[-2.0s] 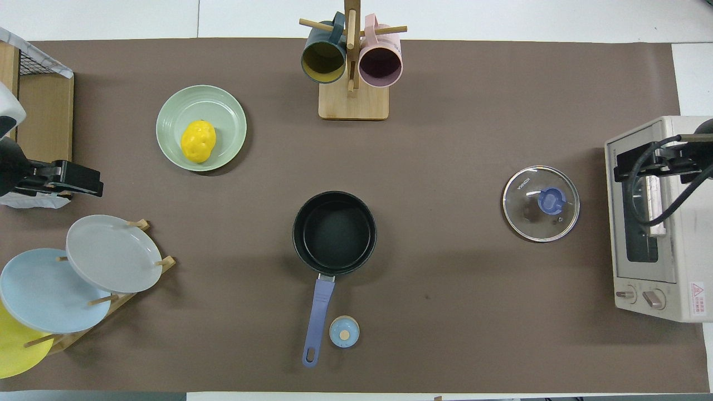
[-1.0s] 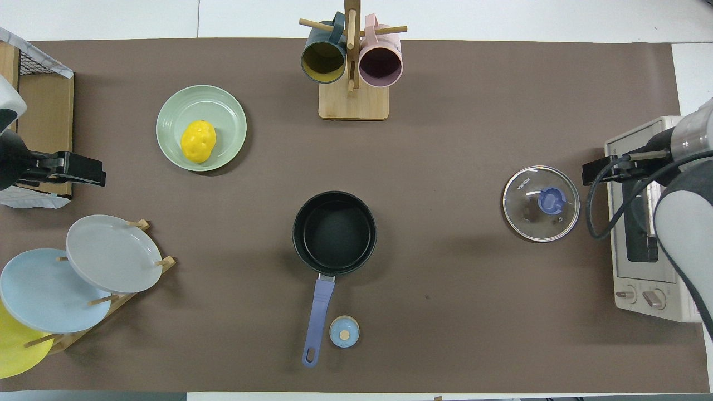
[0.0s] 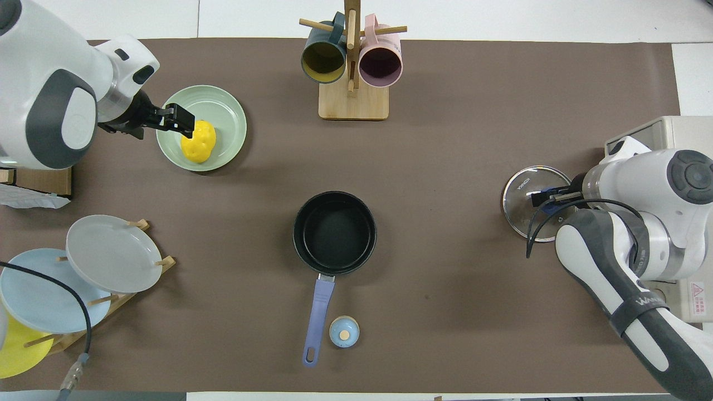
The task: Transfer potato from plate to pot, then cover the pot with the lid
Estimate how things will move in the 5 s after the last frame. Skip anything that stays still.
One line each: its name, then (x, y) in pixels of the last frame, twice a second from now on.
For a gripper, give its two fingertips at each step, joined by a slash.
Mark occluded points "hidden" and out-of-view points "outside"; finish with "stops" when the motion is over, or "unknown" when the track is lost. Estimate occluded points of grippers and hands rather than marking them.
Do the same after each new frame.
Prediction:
yellow potato: (198, 141) (198, 142) (198, 142) (196, 144) (195, 141) (193, 149) (274, 190) (331, 245) (337, 248) stops
glass lid with blue knob: (540, 204) (540, 205) (540, 205) (542, 207) (570, 185) (580, 182) (574, 183) (574, 183) (574, 183) (574, 183) (564, 183)
robot's left gripper: (186, 132)/(140, 133) (209, 118)/(169, 119) (213, 123)/(174, 123) (214, 130)/(181, 131) (210, 128)/(184, 129) (210, 133)/(178, 136) (314, 189)/(283, 193) (346, 229)/(318, 232) (355, 234)/(329, 237) (354, 234)/(328, 237) (351, 230)/(310, 234)
robot's right gripper: (576, 192)/(536, 199) (567, 193)/(529, 203) (564, 194)/(532, 204) (561, 198)/(535, 206) (594, 173)/(563, 184) (611, 167)/(576, 178) (602, 168)/(567, 179) stops

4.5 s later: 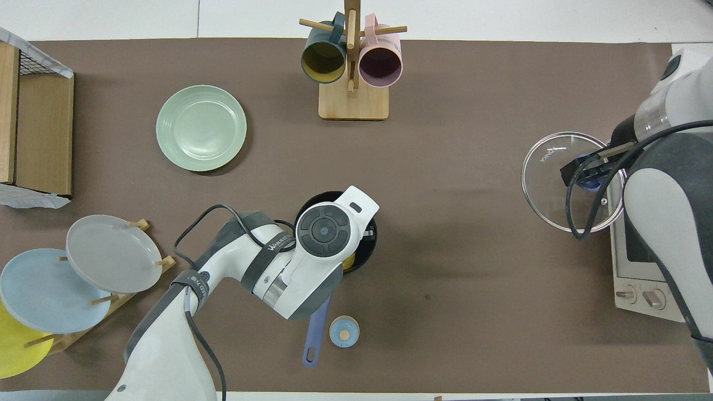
glass lid with blue knob: (574, 183) (563, 183) (537, 187) (382, 213) (344, 221) hidden hidden hidden hidden (333, 232) (333, 232)
robot's left gripper: (354, 234)/(328, 237) (349, 228)/(308, 233) (284, 185)/(232, 193) (150, 168)/(92, 169) (116, 167)/(56, 166) (105, 173)/(42, 171) (95, 184)/(31, 184) (94, 173)/(31, 174) (96, 174)/(33, 175) stops
robot's right gripper: (602, 168)/(567, 179) (600, 168)/(565, 179) (544, 174)/(507, 183) (375, 213)/(341, 215) (354, 224)/(323, 228) (349, 230)/(319, 236) (348, 228)/(318, 232) (348, 227)/(317, 232) (375, 208)/(326, 210) (505, 166)/(446, 171) (630, 174)/(563, 178)

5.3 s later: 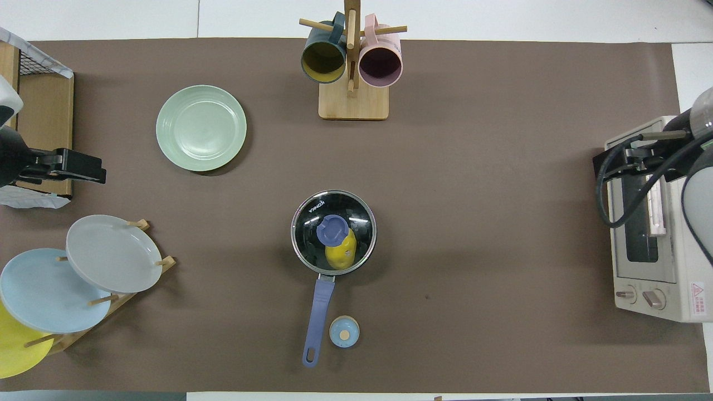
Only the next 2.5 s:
robot's right gripper: (665, 174)/(600, 177) (683, 182)/(619, 186) (685, 185)/(622, 188) (695, 186)/(631, 189) (696, 186)/(633, 190) (684, 185)/(623, 189)

